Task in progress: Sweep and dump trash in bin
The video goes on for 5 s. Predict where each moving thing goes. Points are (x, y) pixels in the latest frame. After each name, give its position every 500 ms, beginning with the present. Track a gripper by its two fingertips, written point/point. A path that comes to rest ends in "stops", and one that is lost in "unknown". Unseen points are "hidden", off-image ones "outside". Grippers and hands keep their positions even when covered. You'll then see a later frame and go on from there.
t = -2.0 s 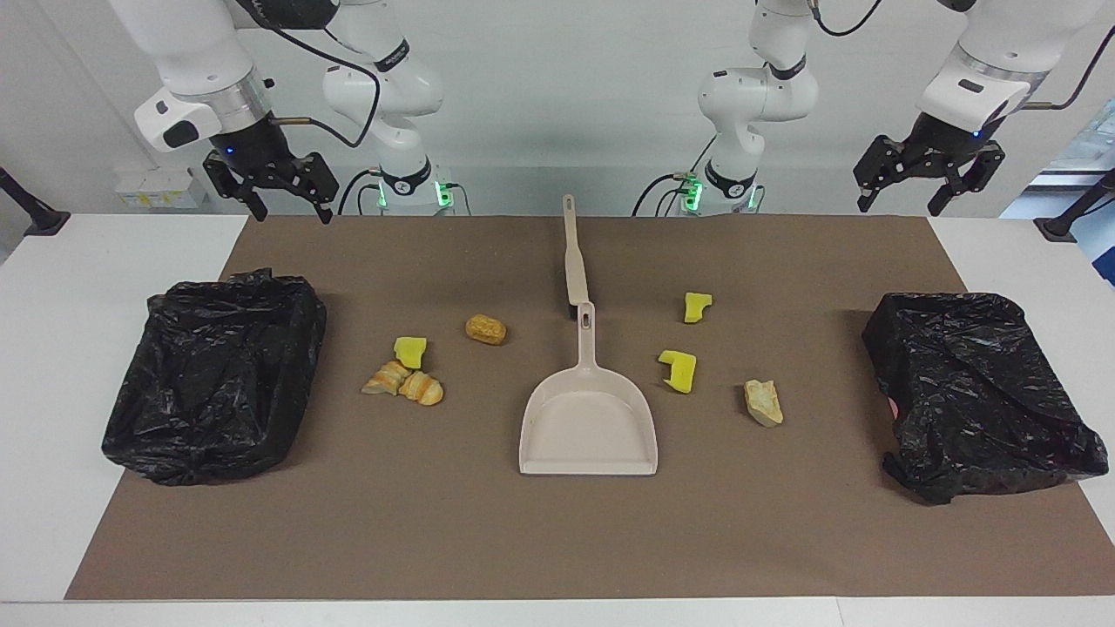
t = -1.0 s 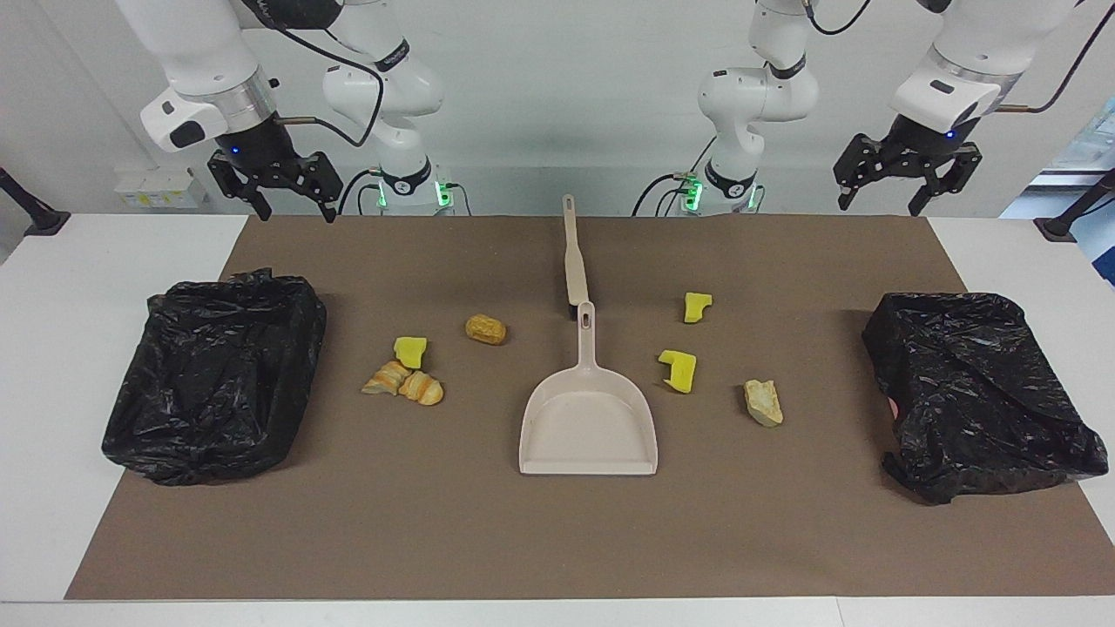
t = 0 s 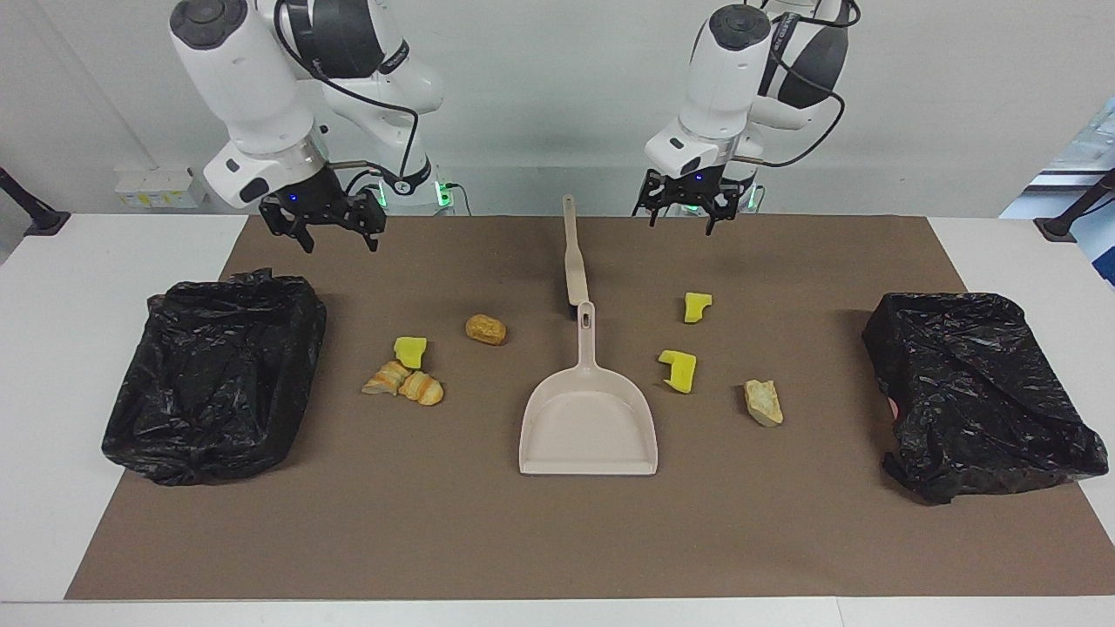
beige dustpan: (589, 411) (589, 411) (589, 411) (589, 411) (589, 411) (589, 411) (593, 412) (600, 407) (593, 394) (563, 351) (549, 335)
beige hand brush: (575, 261) (575, 261) (575, 261) hidden hidden hidden hidden (706, 298) (746, 327) (793, 361) (814, 376)
robot's left gripper: (654, 224)/(705, 231) (590, 223)/(634, 229) (549, 221)/(589, 227) (548, 224)/(586, 228) (554, 231)/(577, 233) (570, 233)/(582, 233) (621, 228)/(633, 228) (700, 254)/(714, 255) (750, 290)/(764, 291) (790, 314)/(804, 315) (806, 328)/(821, 329)
robot's right gripper: (312, 248)/(371, 247) (374, 333)/(432, 330) (447, 380)/(502, 379) (533, 377)/(586, 376) (564, 355)/(613, 358) (557, 340)/(595, 342) (560, 339)/(575, 337) (544, 340)/(559, 333) (515, 336)/(525, 325) (490, 324)/(495, 310) (478, 320)/(480, 306)

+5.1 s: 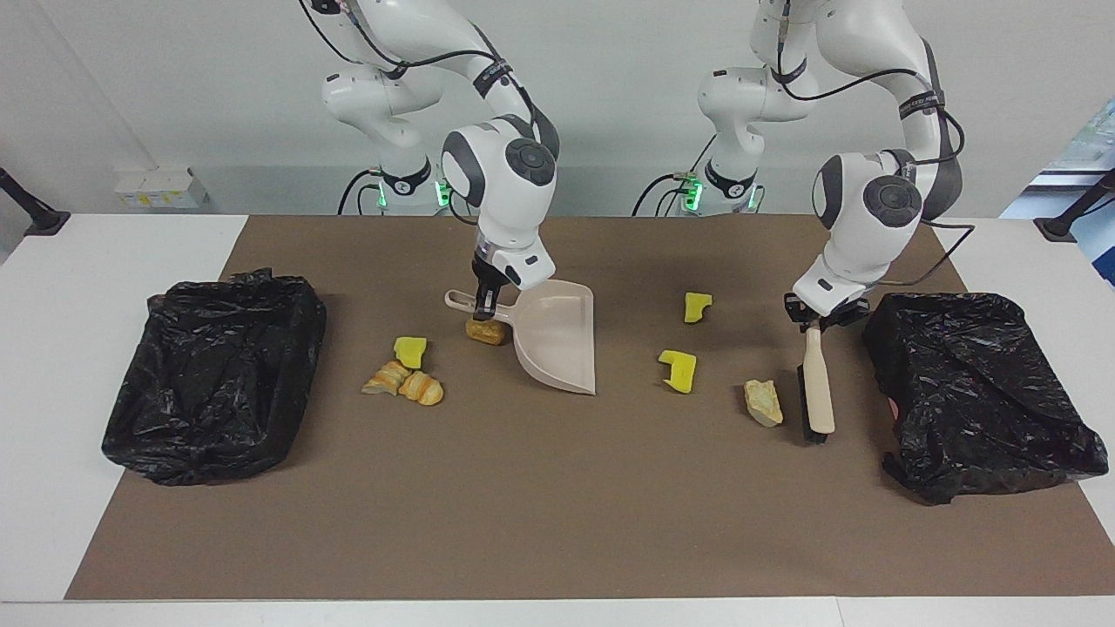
beige hand brush: (817, 378) (775, 372) (702, 353) (637, 322) (603, 301) (648, 293) (715, 281) (733, 273) (715, 288) (670, 308) (615, 325)
large yellow sponge piece: (679, 369) (679, 369) (646, 358) (590, 334) (558, 320) (548, 320) (548, 321) (552, 322) (555, 322) (554, 328) (552, 343)
yellow sponge piece: (697, 307) (697, 307) (697, 307) (697, 307) (697, 307) (697, 307) (697, 307) (697, 307) (684, 312) (644, 318) (586, 322)
pale bread chunk: (763, 402) (746, 398) (675, 373) (613, 346) (580, 331) (584, 333) (587, 333) (590, 333) (594, 332) (591, 333) (575, 338)
robot's left gripper: (804, 329)/(818, 330) (766, 326)/(780, 328) (689, 301)/(702, 304) (618, 267)/(630, 271) (596, 255)/(609, 257) (628, 238)/(641, 238) (697, 236)/(709, 232) (698, 233)/(708, 227) (668, 269)/(678, 264) (613, 287)/(623, 283) (575, 293)/(586, 291)
robot's right gripper: (478, 320)/(480, 307) (477, 322)/(479, 309) (476, 323)/(478, 310) (476, 323)/(478, 310) (476, 323)/(478, 310) (476, 323)/(477, 310) (476, 324)/(477, 311) (480, 328)/(481, 315) (484, 329)/(485, 316) (489, 334)/(489, 321) (495, 335)/(496, 323)

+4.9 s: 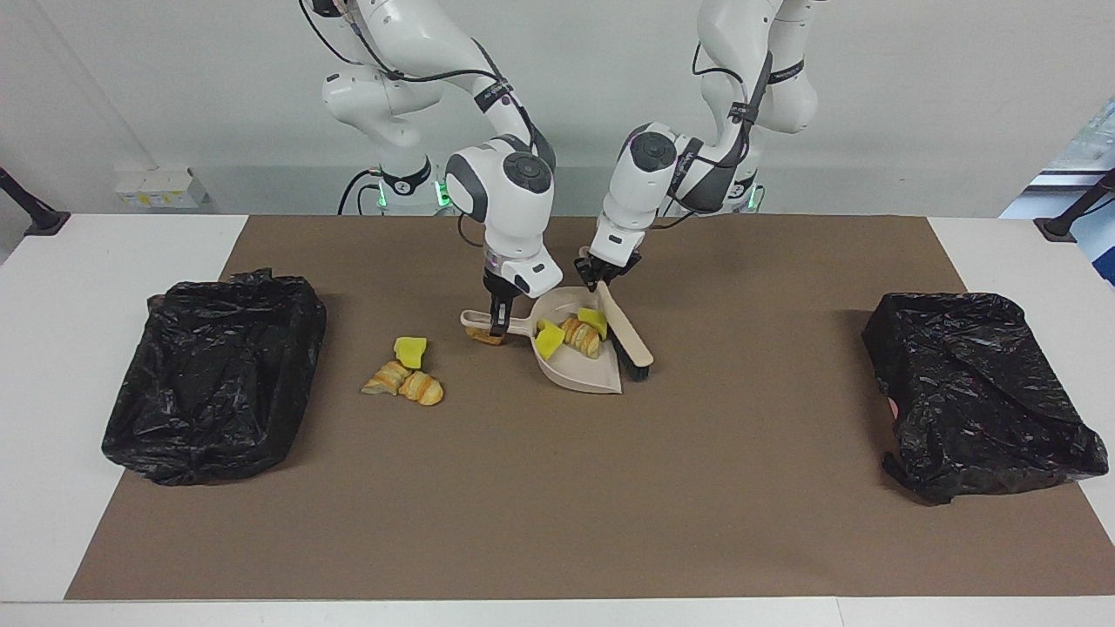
beige dustpan: (568, 338) (568, 338) (564, 340) (548, 339) (515, 335) (443, 326) (350, 314) (227, 324) (149, 330) (125, 322) (151, 316)
beige hand brush: (618, 324) (607, 325) (626, 301) (625, 276) (609, 255) (595, 245) stops
large yellow sponge piece: (551, 340) (555, 354) (550, 355) (533, 355) (498, 354) (421, 350) (321, 340) (199, 348) (191, 391) (212, 387) (220, 381)
yellow sponge piece: (592, 320) (570, 326) (570, 327) (556, 325) (525, 318) (459, 307) (366, 295) (253, 307) (209, 321) (219, 332) (229, 340)
pale bread chunk: (582, 336) (557, 343) (553, 345) (537, 346) (505, 343) (435, 335) (342, 324) (221, 333) (181, 342) (197, 350) (212, 352)
robot's left gripper: (582, 291)/(593, 289) (584, 280)/(595, 278) (607, 252)/(619, 249) (600, 230)/(612, 228) (584, 215)/(595, 214) (579, 212)/(590, 211) (579, 211)/(590, 210) (580, 213)/(590, 213) (577, 215)/(596, 214) (580, 228)/(610, 226) (599, 254)/(644, 256)
robot's right gripper: (495, 335)/(496, 323) (495, 336)/(496, 323) (493, 336)/(494, 323) (462, 335)/(464, 321) (395, 333)/(397, 317) (338, 322)/(342, 306) (256, 312)/(261, 296) (102, 314)/(110, 298) (27, 291)/(40, 276) (15, 257)/(33, 245) (34, 261)/(51, 249)

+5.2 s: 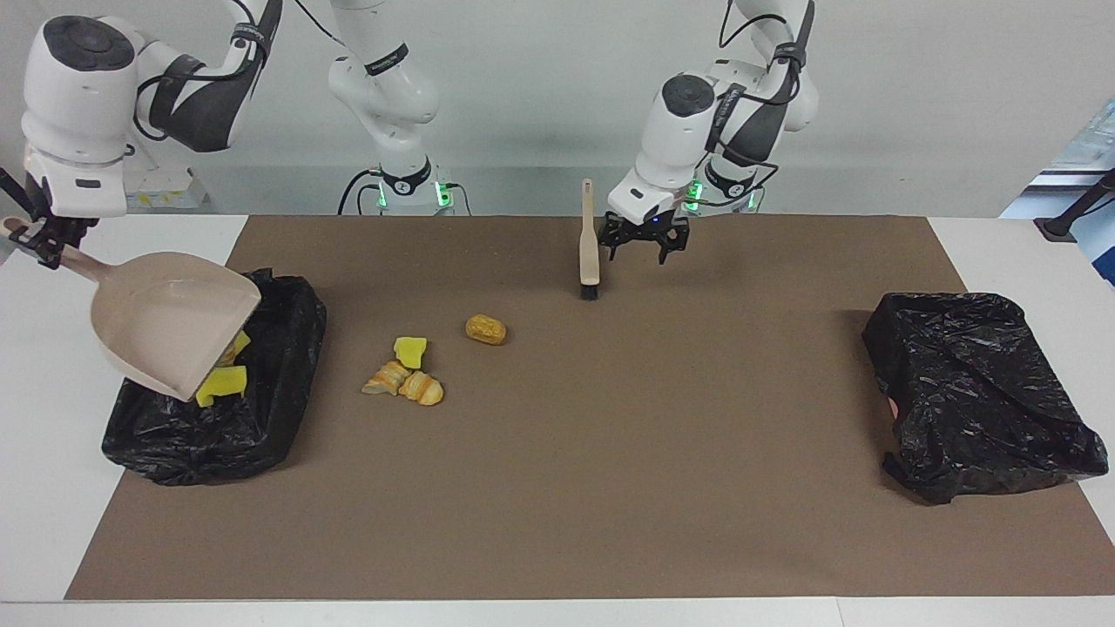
beige dustpan: (165, 315) (240, 320) (311, 351) (404, 388) (481, 418) (538, 441) (559, 448) stops
robot's left gripper: (635, 261)/(683, 265) (746, 247)/(805, 252) (814, 220)/(878, 226) (843, 226)/(909, 232) (842, 225)/(906, 231) (843, 223)/(907, 229) (857, 222)/(921, 227) stops
robot's right gripper: (62, 267)/(78, 254) (158, 274)/(174, 261) (261, 275)/(281, 268) (374, 299)/(393, 296) (486, 342)/(504, 341) (547, 369)/(564, 369) (544, 358)/(589, 356) (519, 330)/(572, 330) (510, 323)/(564, 324) (536, 267)/(584, 267) (551, 219)/(594, 218)

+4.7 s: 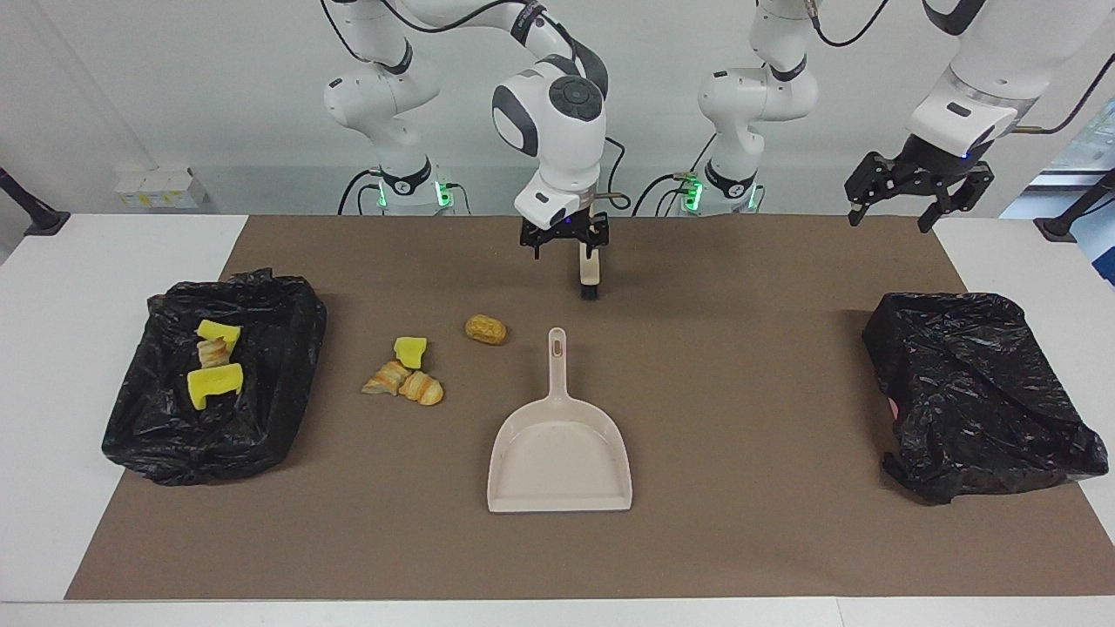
beige hand brush: (589, 246) (589, 246) (589, 246) (585, 246) (577, 245) (540, 245) (470, 286) (426, 313) (363, 344) (348, 352) (357, 349)
robot's left gripper: (857, 221)/(922, 226) (857, 221)/(922, 226) (857, 221)/(922, 226) (854, 220)/(918, 226) (831, 256)/(897, 262) (762, 318)/(825, 326) (657, 368)/(713, 374) (577, 368)/(630, 374) (538, 369)/(588, 374) (535, 371)/(584, 377) (539, 374)/(573, 378)
robot's right gripper: (540, 248)/(586, 247) (559, 212)/(601, 211) (562, 211)/(599, 211) (570, 215)/(591, 215) (574, 212)/(585, 212) (538, 204)/(550, 206) (475, 239)/(488, 241) (392, 284)/(406, 284) (338, 307)/(353, 306) (330, 309)/(344, 307) (346, 308)/(360, 306)

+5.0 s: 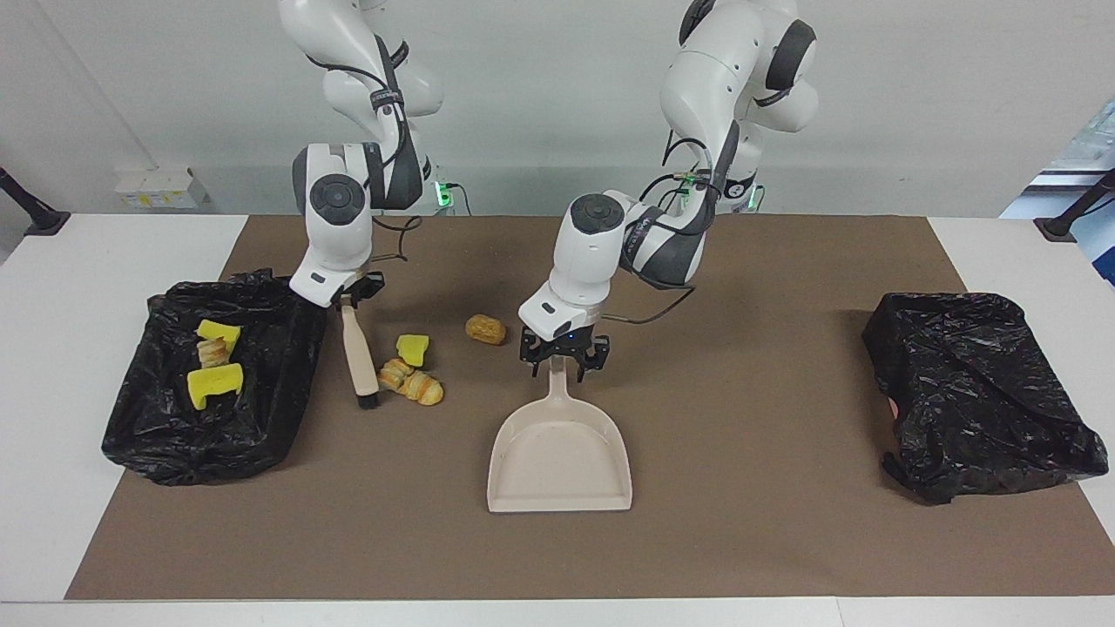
beige dustpan: (559, 448) (558, 449) (569, 440) (607, 388) (601, 357) (595, 338) stops
beige hand brush: (357, 348) (376, 348) (405, 345) (428, 338) (427, 329) (434, 323) (444, 322) stops
yellow sponge piece: (413, 348) (418, 340) (434, 332) (455, 327) (456, 327) (463, 327) (474, 326) stops
croissant piece: (395, 374) (406, 368) (433, 361) (458, 359) (457, 360) (462, 360) stops
croissant piece: (422, 388) (432, 388) (443, 395) (458, 397) stops
small brown bread roll: (486, 329) (486, 329) (486, 329) (495, 327) (495, 327) (502, 327) (512, 326) stops
robot's left gripper: (540, 374)/(572, 378) (562, 373)/(579, 375) (632, 329)/(648, 336) (673, 305)/(684, 316) (664, 297)/(672, 309) (654, 298)/(661, 310) stops
robot's right gripper: (347, 308)/(361, 305) (368, 306)/(381, 304) (411, 301)/(424, 299) (399, 295)/(412, 293) (401, 284)/(414, 283) (432, 280)/(444, 279) stops

